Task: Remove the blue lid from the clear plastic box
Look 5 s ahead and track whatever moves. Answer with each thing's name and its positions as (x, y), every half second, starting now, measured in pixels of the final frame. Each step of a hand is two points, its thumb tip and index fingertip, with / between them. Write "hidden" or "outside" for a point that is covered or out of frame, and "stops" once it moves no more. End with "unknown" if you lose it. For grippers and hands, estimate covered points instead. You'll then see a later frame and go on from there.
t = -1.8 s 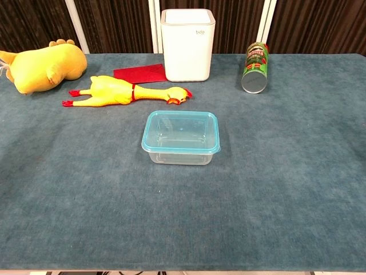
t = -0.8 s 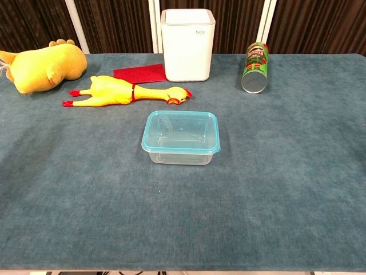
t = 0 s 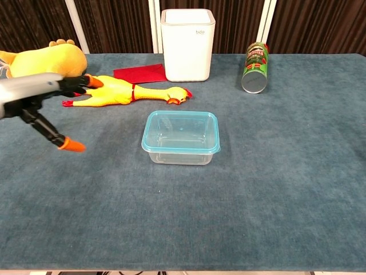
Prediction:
blue plastic lid: (181, 132) (181, 132) (186, 133) (194, 130) (202, 127) (213, 129) (223, 139) (227, 154) (232, 154) (233, 155) (235, 156)
clear plastic box: (181, 140) (181, 140) (186, 142) (193, 139) (201, 136) (211, 137) (221, 147) (224, 162) (230, 163) stops
left robot hand: (85, 148)/(103, 85) (130, 158)/(147, 100) (164, 164)/(178, 109) (179, 159)/(191, 106) (186, 154)/(201, 103) (193, 155)/(213, 104) (202, 165)/(223, 114) (205, 179)/(227, 129) (211, 180)/(232, 129) stops
right robot hand: outside outside outside outside outside outside (344, 167)/(326, 82) (320, 179)/(306, 98) (298, 188)/(287, 108) (279, 189)/(274, 111) (269, 191)/(268, 113)

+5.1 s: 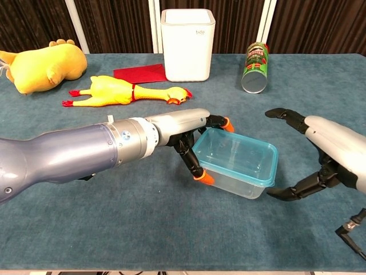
blue plastic lid: (236, 156) (237, 157) (238, 158) (238, 157) (236, 155) (235, 154) (235, 152) (236, 150) (238, 147) (242, 147) (245, 137)
right robot hand: (267, 192)/(265, 113) (259, 189)/(261, 113) (259, 189)/(263, 112) (262, 187)/(267, 112) (268, 189)/(272, 115) (266, 185)/(270, 109) (263, 179)/(270, 104) (261, 176)/(269, 101) (259, 172)/(268, 97) (257, 163)/(268, 89) (263, 146)/(265, 120)

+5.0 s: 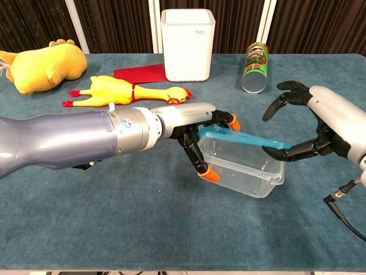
blue plastic lid: (244, 137) (253, 129) (254, 127) (257, 128) (257, 127) (276, 121) (297, 95) (340, 80) (352, 119) (344, 125) (339, 129)
clear plastic box: (240, 163) (239, 164) (241, 165) (242, 168) (242, 171) (232, 189) (229, 194) stops
left robot hand: (219, 180)/(239, 130) (216, 178)/(241, 117) (219, 168)/(244, 106) (224, 155)/(248, 92) (223, 140)/(246, 76) (221, 128)/(242, 62) (211, 110)/(230, 44) (174, 78)/(195, 7) (120, 59)/(137, 0) (74, 71)/(96, 0) (47, 78)/(71, 0)
right robot hand: (262, 147)/(264, 120) (274, 135)/(272, 128) (275, 130)/(274, 123) (277, 125)/(277, 119) (276, 119)/(277, 114) (282, 101)/(278, 102) (301, 72)/(295, 74) (343, 56)/(340, 57) (345, 92)/(335, 80) outside outside

